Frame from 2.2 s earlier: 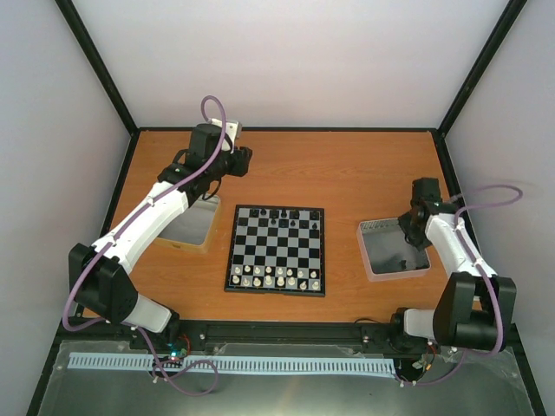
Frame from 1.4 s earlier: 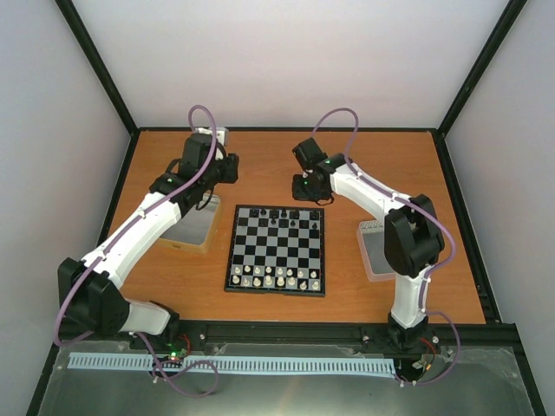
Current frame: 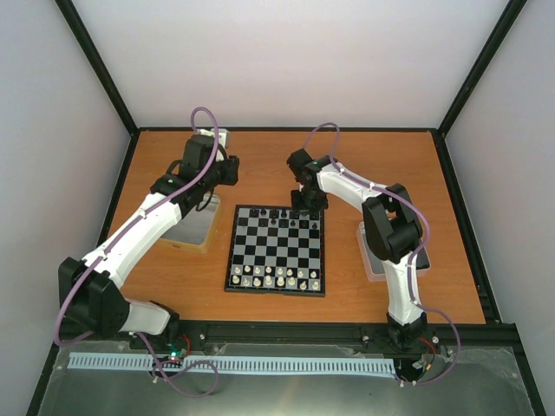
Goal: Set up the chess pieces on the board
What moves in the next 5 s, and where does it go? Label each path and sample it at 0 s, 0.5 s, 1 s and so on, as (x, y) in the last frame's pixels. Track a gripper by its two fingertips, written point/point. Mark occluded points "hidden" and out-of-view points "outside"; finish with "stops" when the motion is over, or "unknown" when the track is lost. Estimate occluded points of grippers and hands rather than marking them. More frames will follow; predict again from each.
black chess pawn: hidden hidden hidden hidden (403, 263) (398, 264) (391, 266) (395, 264) (392, 263) (389, 259) (391, 255)
right gripper: (303, 211)/(308, 211) (302, 214)/(310, 214) (302, 202)/(310, 202) (350, 228)/(359, 231) (392, 251)/(401, 257) (393, 254)/(403, 261) (392, 255)/(401, 262) (392, 257)/(401, 263) (389, 258)/(396, 263) (387, 255)/(392, 260) (388, 251)/(393, 255)

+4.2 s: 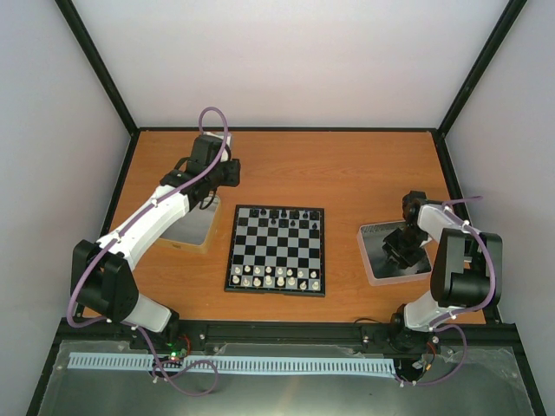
left gripper: (238, 165)/(236, 175) (240, 165)/(238, 175) (242, 165)/(240, 174) (245, 172)/(242, 180) (247, 181)/(245, 187) (237, 189)/(235, 195) (221, 197)/(220, 203) (205, 204)/(204, 212) stops
right gripper: (386, 257)/(391, 263) (387, 254)/(392, 258) (389, 250)/(393, 253) (359, 236)/(363, 239) (320, 219)/(324, 222) (293, 220)/(297, 222) (271, 228)/(275, 230) (249, 236)/(253, 237) (244, 235)/(249, 236) stops

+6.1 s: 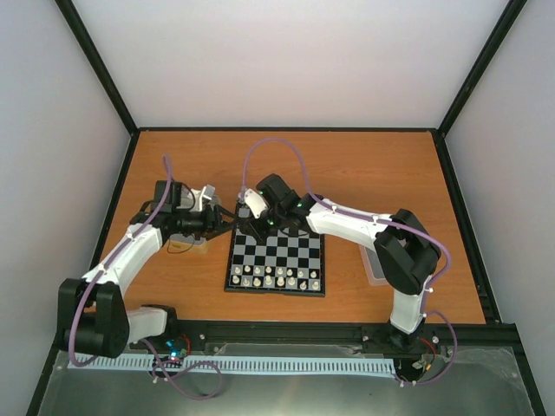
black chess pawn: (240, 224) (240, 223) (239, 223) (239, 223) (240, 224) (239, 219) (237, 209) (236, 208) (236, 208) hidden hidden
left gripper: (236, 217)/(235, 225) (237, 219)/(235, 230) (239, 217)/(236, 228) (242, 220)/(240, 226) (244, 222)/(242, 226) (242, 217)/(241, 221) (240, 207)/(239, 211) (238, 205)/(238, 210) (232, 205)/(231, 209) (218, 203)/(217, 206) (209, 206)/(207, 209)
right gripper: (241, 223)/(240, 227) (240, 221)/(240, 226) (240, 221)/(239, 225) (240, 222)/(239, 226) (240, 221)/(239, 227) (240, 216)/(238, 224) (238, 207)/(238, 213) (236, 206)/(236, 211) (239, 208)/(239, 211) (247, 212)/(250, 213) (248, 214)/(252, 214)

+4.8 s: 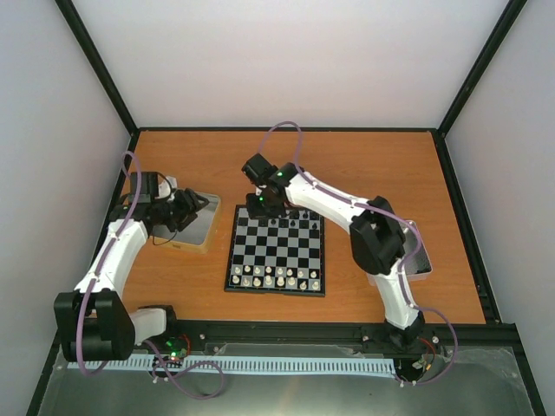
pink metal tin: (395, 252) (395, 252) (395, 252) (395, 252) (395, 252) (395, 252) (387, 248) (380, 244) (370, 242) (369, 243) (377, 255)
black chess rook: (423, 270) (423, 270) (423, 270) (423, 270) (423, 270) (423, 270) (416, 266) (408, 261) (399, 255) (397, 254) hidden
left gripper: (209, 201)/(207, 204) (208, 208)/(207, 211) (209, 208)/(207, 211) (209, 209)/(207, 211) (212, 204)/(211, 207) (217, 188)/(216, 191) (217, 177)/(216, 180) (217, 167)/(217, 170) stops
right gripper: (253, 215)/(258, 215) (249, 220)/(253, 220) (250, 222)/(255, 222) (249, 221)/(257, 221) (259, 202)/(267, 203) (361, 224)/(368, 228) (359, 226)/(366, 231) (351, 227)/(359, 232) (343, 236)/(352, 241) (354, 253)/(362, 257) (382, 259)/(389, 265)

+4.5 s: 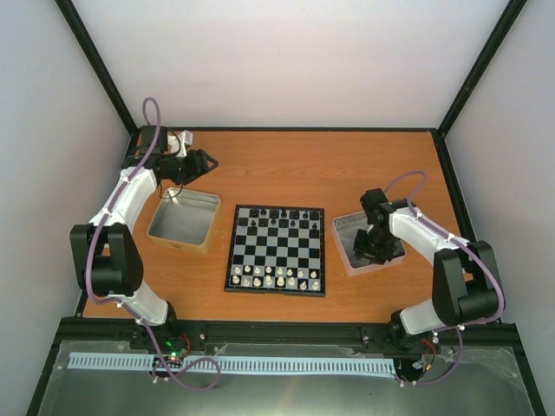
pink metal tin: (369, 243) (378, 256) (378, 257) (386, 252) (383, 237) (382, 233) stops
black chess rook: (397, 254) hidden hidden (419, 258) (414, 238) (411, 230) (408, 228) hidden hidden hidden hidden
right gripper: (356, 254)/(363, 258) (384, 259)/(392, 265) (382, 254)/(390, 261) (382, 225)/(390, 231) (371, 209)/(380, 214) (382, 209)/(390, 215) (389, 214)/(398, 220) (391, 220)/(399, 226) (391, 221)/(398, 226) stops

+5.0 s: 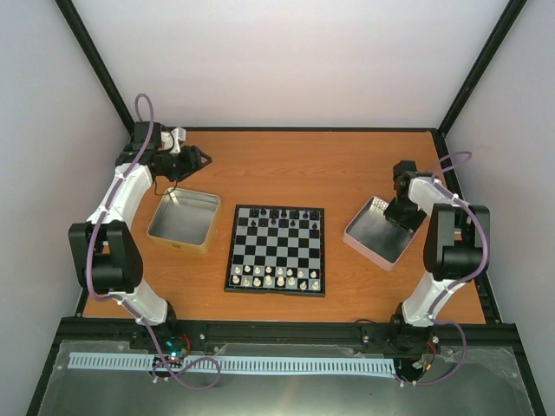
left gripper: (212, 159)/(212, 162) (225, 172)/(224, 176) (225, 187)/(224, 190) (215, 197)/(214, 200) (209, 201)/(207, 203) (209, 202)/(207, 204) (209, 202)/(207, 205) stops
right gripper: (389, 219)/(394, 223) (348, 219)/(351, 223) (286, 207)/(289, 211) (243, 197)/(247, 201) (236, 204)/(240, 208) (237, 208)/(241, 213) (238, 210)/(243, 214) (238, 209)/(245, 214) (239, 200)/(247, 206) (238, 201)/(247, 204) (238, 206)/(247, 207)

